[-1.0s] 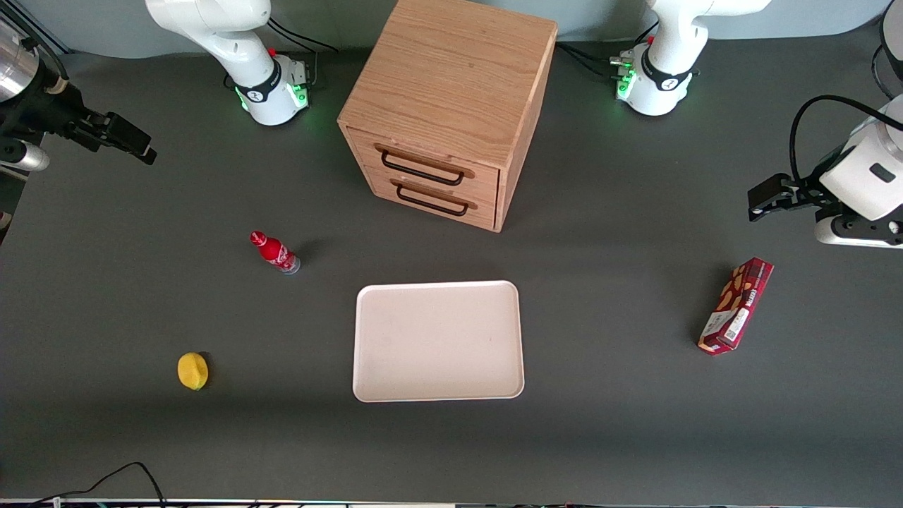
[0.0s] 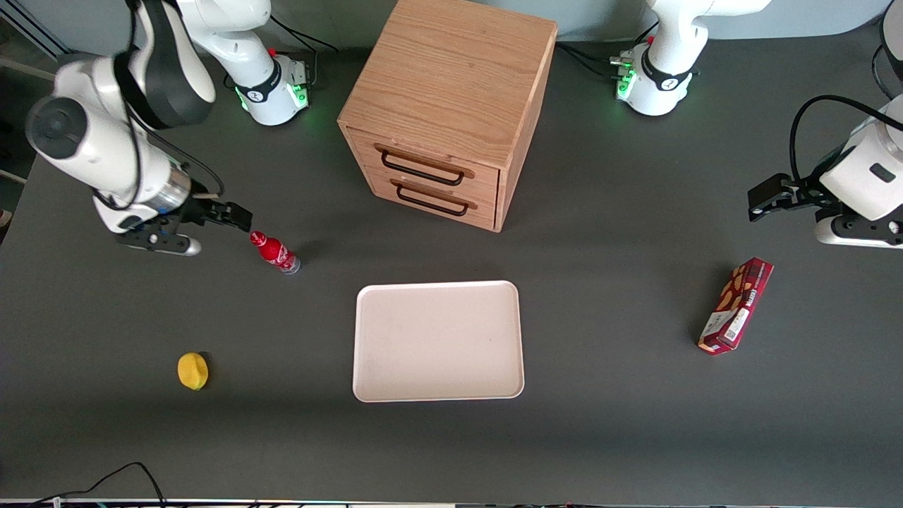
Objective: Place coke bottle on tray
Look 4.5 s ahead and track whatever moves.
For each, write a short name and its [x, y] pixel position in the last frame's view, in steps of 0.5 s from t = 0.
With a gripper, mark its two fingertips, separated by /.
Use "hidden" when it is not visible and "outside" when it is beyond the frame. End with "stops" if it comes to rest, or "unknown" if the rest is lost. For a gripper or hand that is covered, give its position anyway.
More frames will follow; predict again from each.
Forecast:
red coke bottle: [277, 254] [277, 254] [285, 252] [273, 243] [258, 257] [319, 321] [350, 355] [363, 368] stops
gripper: [207, 223]/[249, 229] [245, 248]/[276, 252] [266, 247]/[279, 249] [253, 235]/[268, 237] [217, 239]/[234, 243] [298, 317]/[312, 326] [340, 356]/[351, 366] [346, 362]/[358, 373] [311, 342]/[345, 368] [171, 239]/[224, 255]

